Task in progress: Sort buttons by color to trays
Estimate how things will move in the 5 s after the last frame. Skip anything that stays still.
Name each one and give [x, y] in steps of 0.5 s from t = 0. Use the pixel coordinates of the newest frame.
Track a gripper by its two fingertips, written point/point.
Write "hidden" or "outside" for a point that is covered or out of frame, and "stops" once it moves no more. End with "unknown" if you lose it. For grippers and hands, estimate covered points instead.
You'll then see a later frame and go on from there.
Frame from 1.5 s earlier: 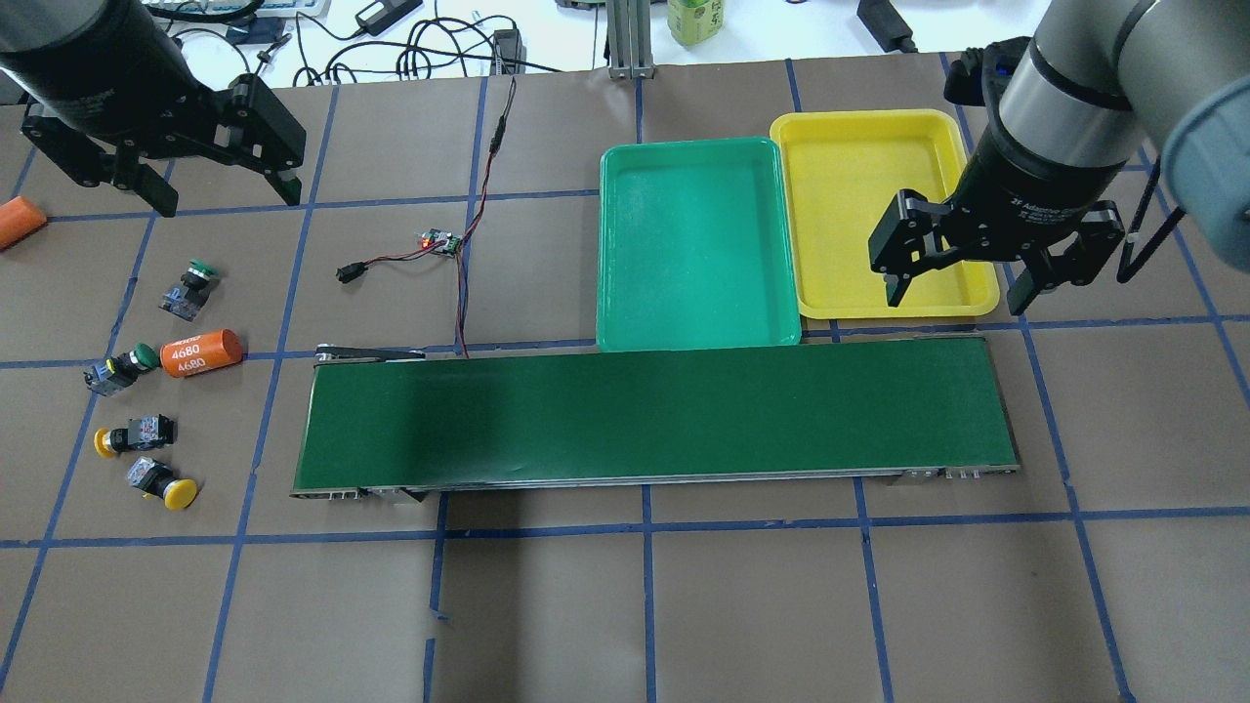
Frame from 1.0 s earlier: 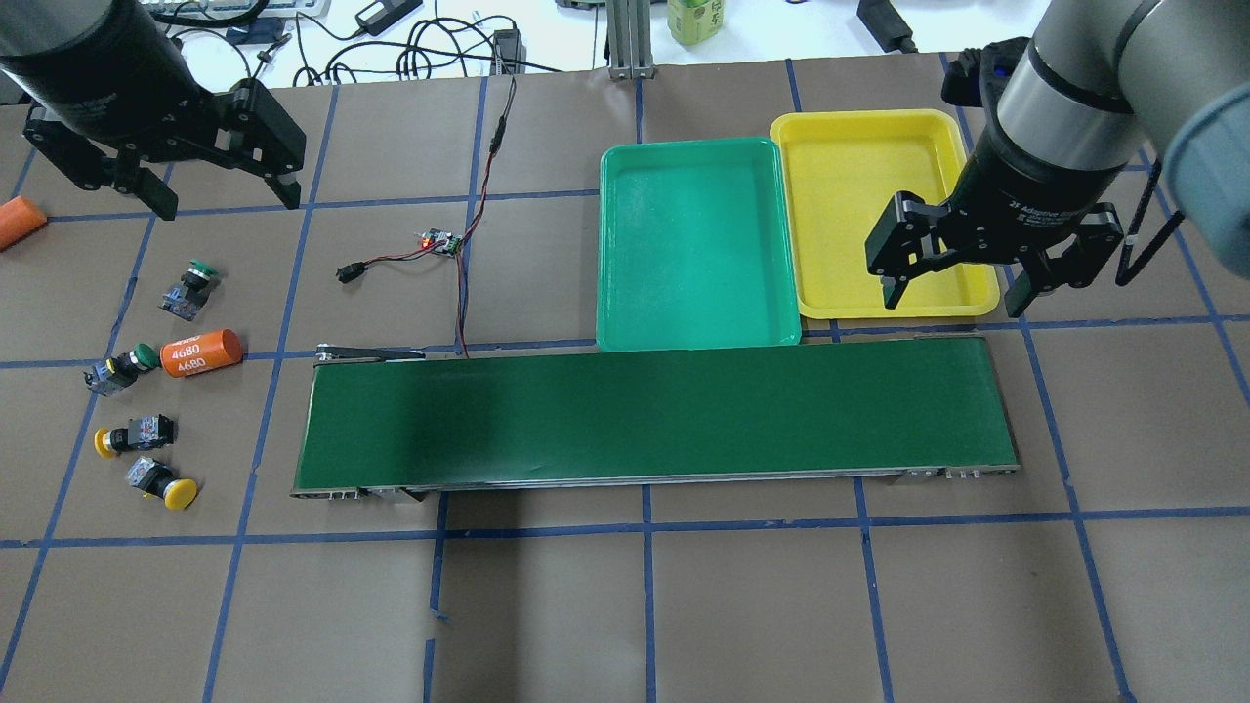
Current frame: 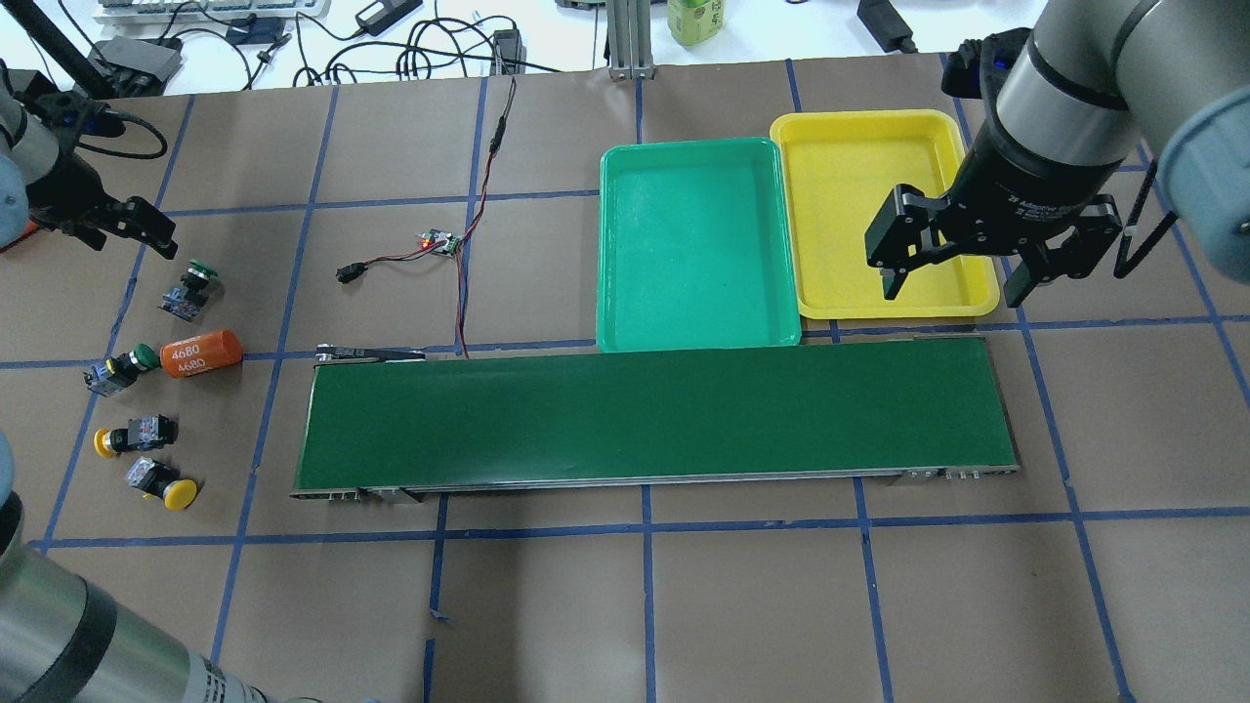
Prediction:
green push button: [189, 291] [189, 291] [189, 291] [203, 297] [274, 327] [344, 358] [408, 385] [419, 385] [433, 384] [449, 383] [465, 383]
robot's left gripper: [100, 245]/[167, 252] [139, 255]/[197, 264] [157, 295]/[211, 300] [169, 314]/[188, 316] [215, 286]/[237, 286] [336, 360]/[361, 359] [386, 408]/[414, 404] [288, 343]/[361, 328] [158, 294]/[218, 301] [177, 320]/[212, 357] [188, 330]/[213, 374]
robot's right gripper: [892, 289]/[1004, 297] [894, 287]/[1006, 295] [894, 288]/[1006, 295] [890, 295]/[1002, 304] [892, 300]/[1004, 307] [894, 303]/[1005, 310] [894, 316]/[1004, 323] [892, 331]/[1003, 338] [893, 325]/[1004, 332] [890, 335]/[1000, 343] [888, 345]/[998, 355]

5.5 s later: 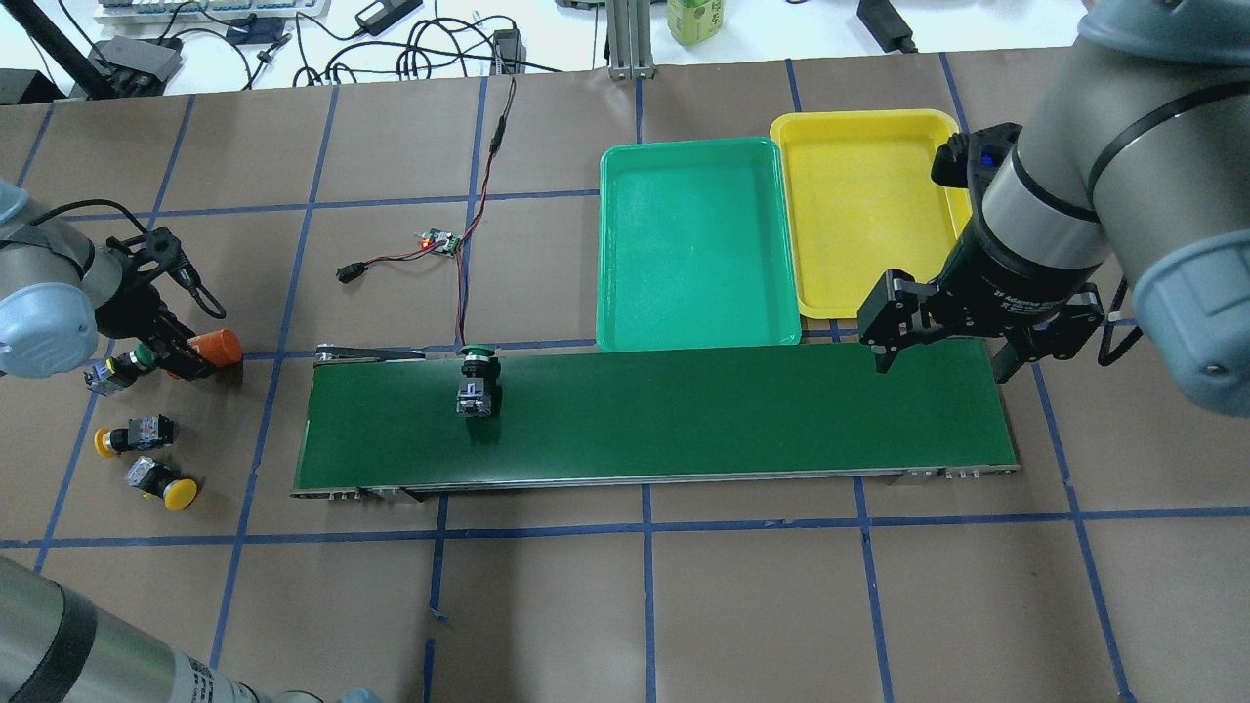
green push button: [476, 381] [496, 381] [512, 379] [526, 379] [540, 379] [556, 379] [571, 378] [586, 377] [600, 377] [612, 377] [628, 377]
orange cylinder marked 4680: [201, 353] [213, 347] [310, 351] [378, 380] [385, 376] [391, 397] [398, 403] [411, 407] [426, 414] [439, 415] [456, 417]
robot's left gripper: [186, 345]/[208, 372] [194, 349]/[223, 359] [292, 357]/[331, 352] [360, 386]/[400, 379] [369, 378]/[400, 395] [374, 401]/[387, 433] [374, 374]/[387, 424] [310, 323]/[348, 381] [83, 308]/[144, 334] outside/[16, 242] outside

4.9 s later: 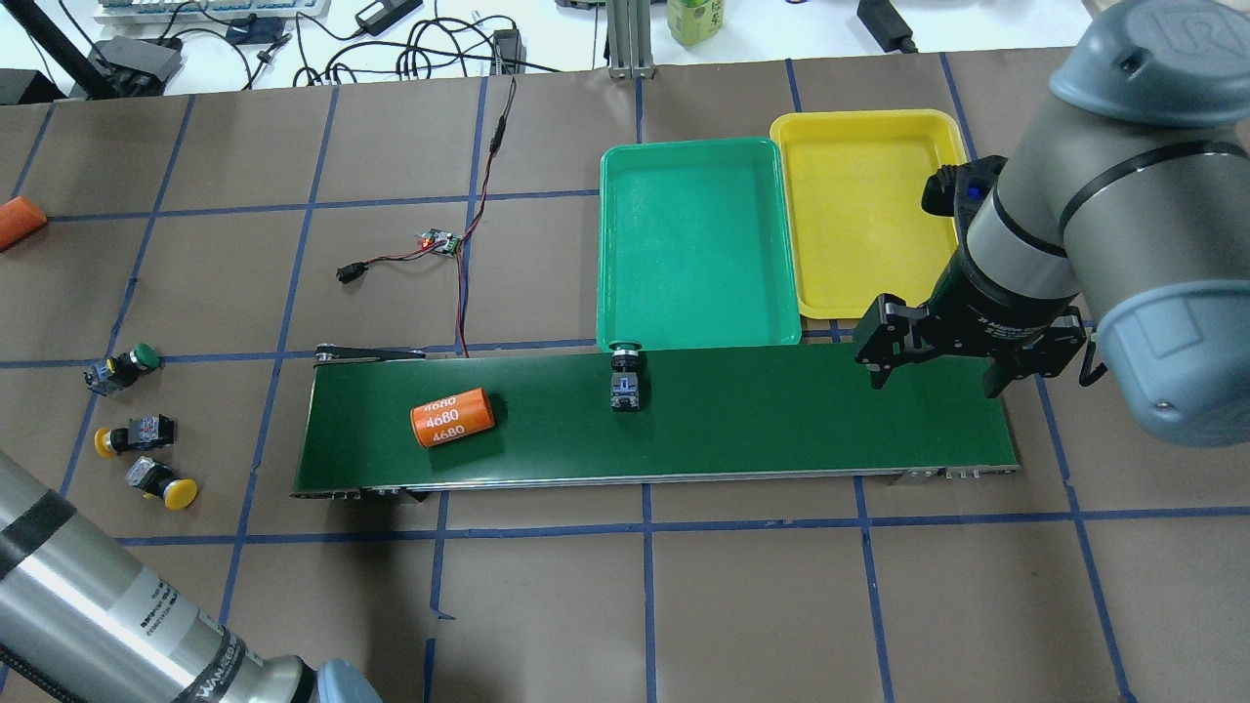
green push button: [625, 377] [641, 377] [655, 375] [670, 375] [685, 374] [698, 373] [711, 373] [726, 373] [740, 373] [751, 371] [770, 371]
orange cylinder marked 4680: [453, 418] [467, 416] [483, 416] [497, 415] [511, 414] [524, 413] [537, 412] [553, 412] [568, 412] [579, 410] [596, 410]
plain orange cylinder: [8, 227] [8, 227] [8, 227] [8, 227] [8, 227] [8, 227] [8, 227] [12, 229] [9, 229] [11, 218] [101, 217]
robot's left gripper: outside outside outside/[18, 263] outside/[18, 272] outside outside outside/[15, 247] outside/[26, 249] outside/[17, 243] [1, 213]/[23, 226] [89, 215]/[110, 229]
robot's right gripper: [879, 378]/[982, 387] [876, 371]/[978, 380] [874, 368]/[976, 378] [873, 367]/[974, 376] [865, 362]/[965, 372] [841, 349]/[935, 360] [832, 338]/[922, 349] [814, 334]/[901, 344] [757, 349]/[839, 361] [741, 365]/[820, 378] [742, 379]/[815, 392]

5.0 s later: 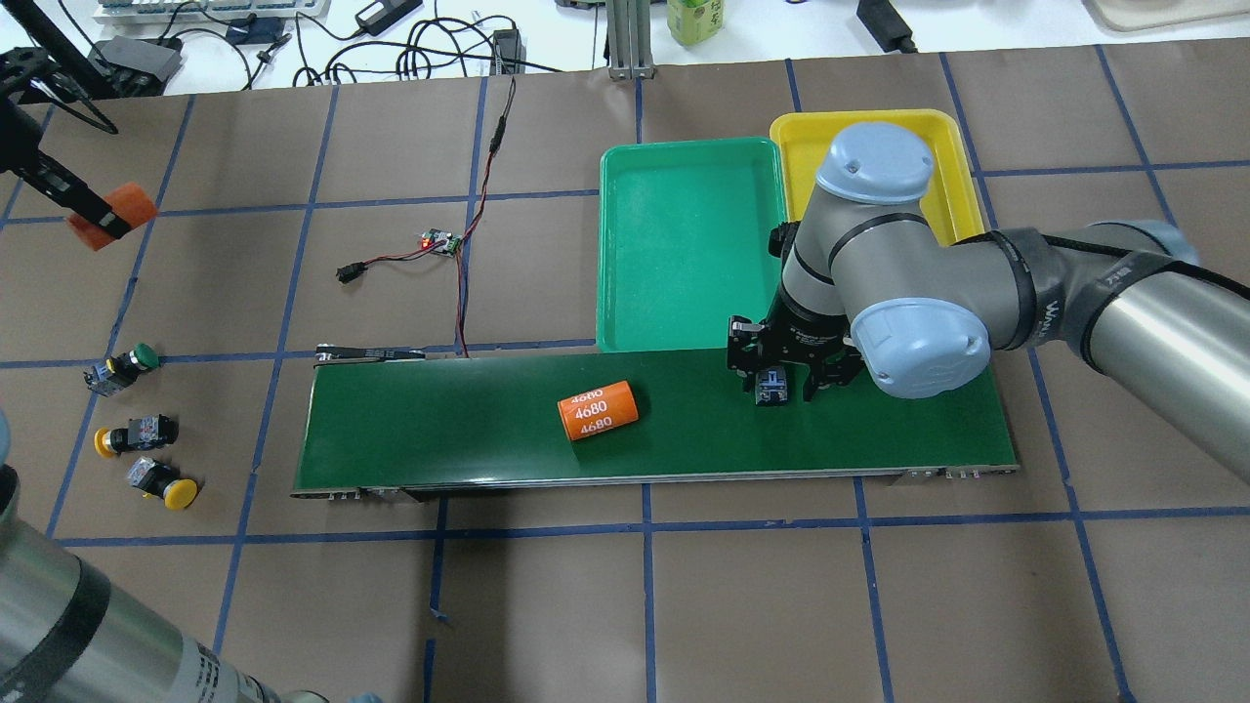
green push button: [771, 371] [786, 353] [789, 267] [743, 262] [697, 257] stops
orange cylinder marked 4680: [598, 410] [610, 410] [628, 408] [642, 407] [657, 406] [672, 406] [687, 406] [701, 405] [715, 404] [731, 404] [747, 404]
plain orange cylinder: [111, 217] [227, 275] [351, 349] [386, 381] [421, 413] [438, 418] [451, 416] [465, 416] [479, 416] [495, 415] [510, 414]
green push button: [121, 369] [121, 369] hidden hidden [121, 369] [121, 369] [121, 369] [121, 369] [121, 369] [113, 359] [109, 342]
robot's left gripper: [100, 220]/[121, 234] [234, 284]/[250, 306] [339, 340]/[352, 374] [398, 376]/[407, 413] [407, 386]/[421, 438] [347, 336]/[375, 402] [129, 278]/[172, 325] [58, 272]/[91, 314] [86, 339]/[112, 377] [101, 355]/[120, 384] [96, 344]/[105, 359]
robot's right gripper: [743, 380]/[814, 392] [778, 367]/[806, 371] [780, 277]/[808, 281] [730, 249]/[755, 252] [715, 252]/[781, 259] [785, 234]/[873, 248] [824, 240]/[925, 258] [824, 254]/[926, 272] stops

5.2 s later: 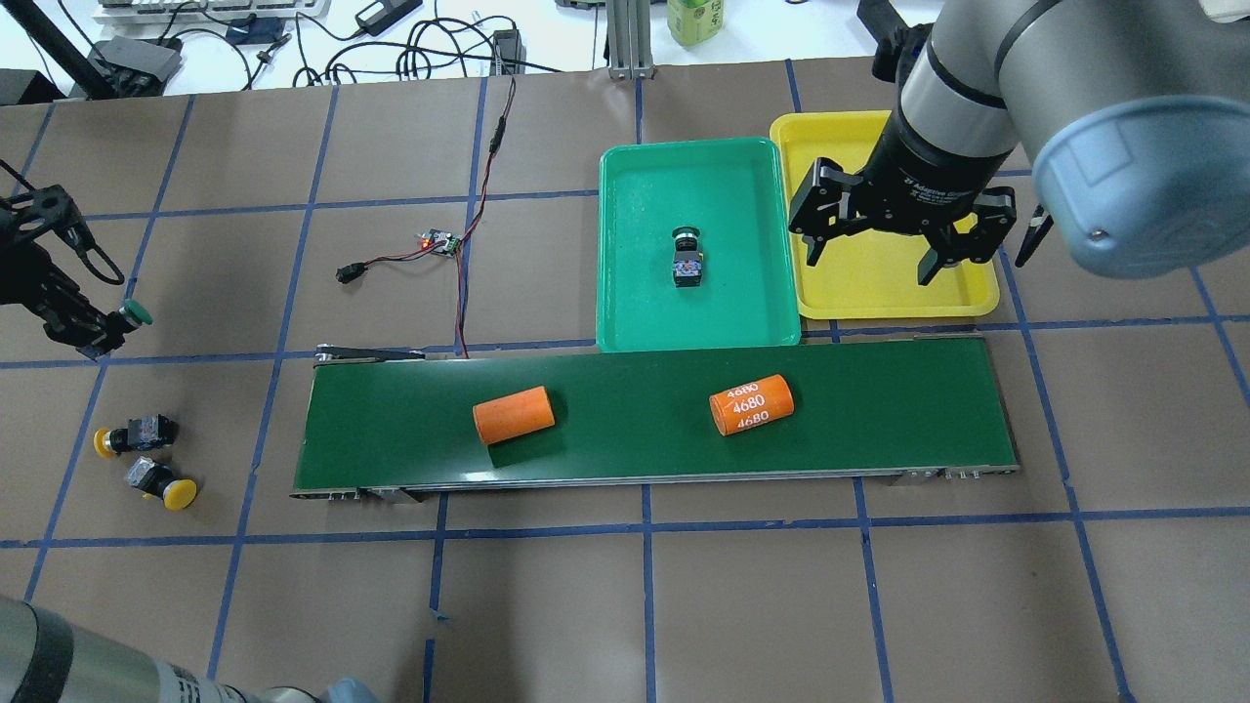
orange cylinder marked 4680: [752, 404] [767, 402] [774, 402] [795, 402] [811, 401] [826, 400] [842, 399] [859, 399] [875, 398] [891, 398] [909, 397]
plain orange cylinder: [514, 414] [528, 414] [536, 414] [557, 412] [572, 412] [588, 412] [603, 411] [619, 410] [634, 409] [649, 408] [666, 408]
green push button: [115, 328] [214, 343] [293, 367] [405, 403] [428, 407] [443, 408] [458, 407] [472, 406] [487, 405] [503, 404] [518, 404]
robot's left gripper: [107, 328]/[116, 344] [213, 353]/[232, 363] [359, 402]/[386, 403] [390, 412]/[428, 410] [314, 364]/[391, 356] [167, 368]/[241, 358] [106, 413]/[175, 402] [90, 433]/[158, 414] [86, 446]/[155, 426] [89, 445]/[157, 426] [76, 436]/[146, 417]
robot's right gripper: [816, 256]/[917, 274] [814, 257]/[916, 274] [815, 264]/[917, 282] [815, 269]/[917, 286] [816, 273]/[918, 283] [822, 276]/[925, 285] [856, 279]/[964, 286] [858, 285]/[967, 292] stops

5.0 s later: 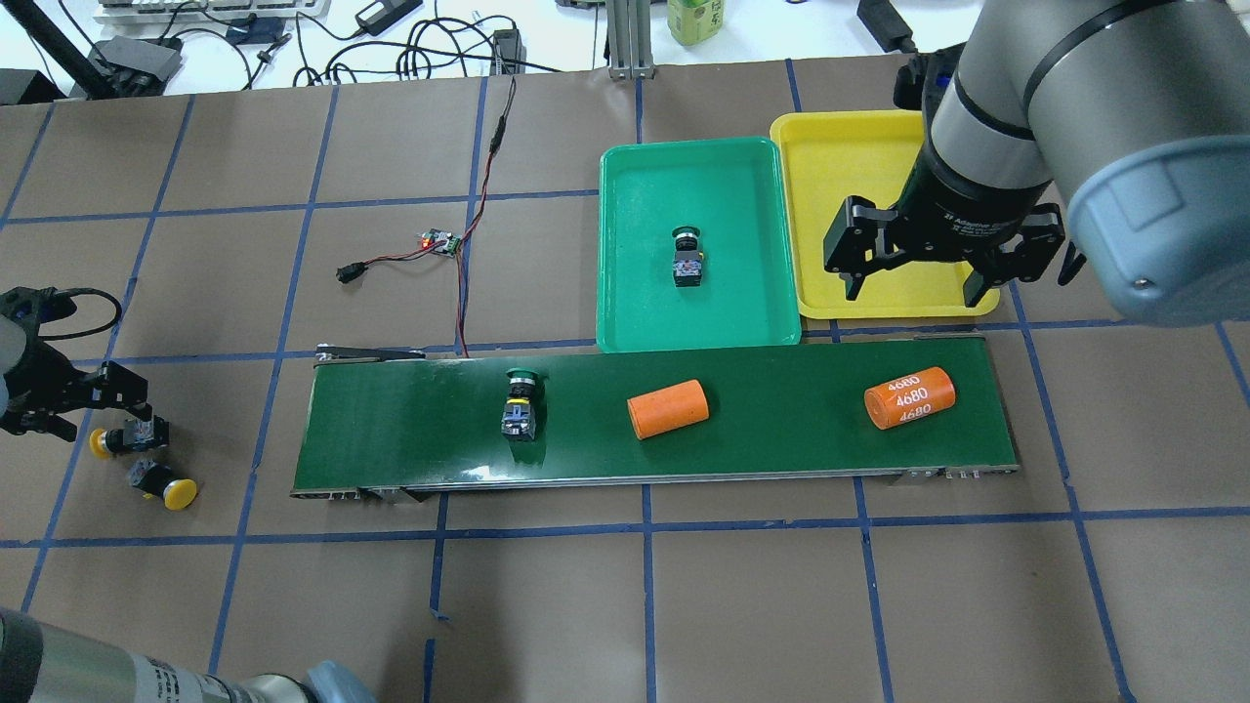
orange cylinder marked 4680: [910, 396] [925, 396] [938, 396] [957, 394] [977, 394] [998, 394] [1034, 388] [1074, 376] [1072, 372] [1070, 369] hidden
plain orange cylinder: [668, 408] [683, 408] [694, 406] [713, 406] [732, 405] [750, 404] [766, 404] [782, 404] [797, 403] [813, 402] [822, 402]
green push button: [520, 404] [535, 402] [547, 402] [566, 400] [584, 400] [601, 400] [617, 398] [631, 398] [647, 397] [663, 396] [672, 396]
yellow push button: [129, 437] [129, 437] [129, 437] [154, 429] [273, 395] [378, 381] [423, 411] [440, 410] [457, 409] [473, 408] [481, 408]
robot's left gripper: [76, 436]/[146, 417] [87, 442]/[156, 422] [101, 449]/[167, 430] [97, 427]/[154, 413] [200, 349]/[259, 344] [363, 392]/[423, 394] [388, 411]/[454, 411] [327, 368]/[402, 364] [159, 403]/[230, 406] [100, 474]/[154, 496] [121, 470]/[168, 499]
robot's right gripper: [855, 289]/[963, 297] [855, 290]/[963, 297] [855, 293]/[963, 300] [855, 293]/[963, 301] [854, 294]/[963, 301] [854, 295]/[962, 302] [853, 302]/[961, 309] [847, 317]/[953, 325] [843, 329]/[948, 337] [829, 334]/[931, 340] [805, 341]/[903, 349]

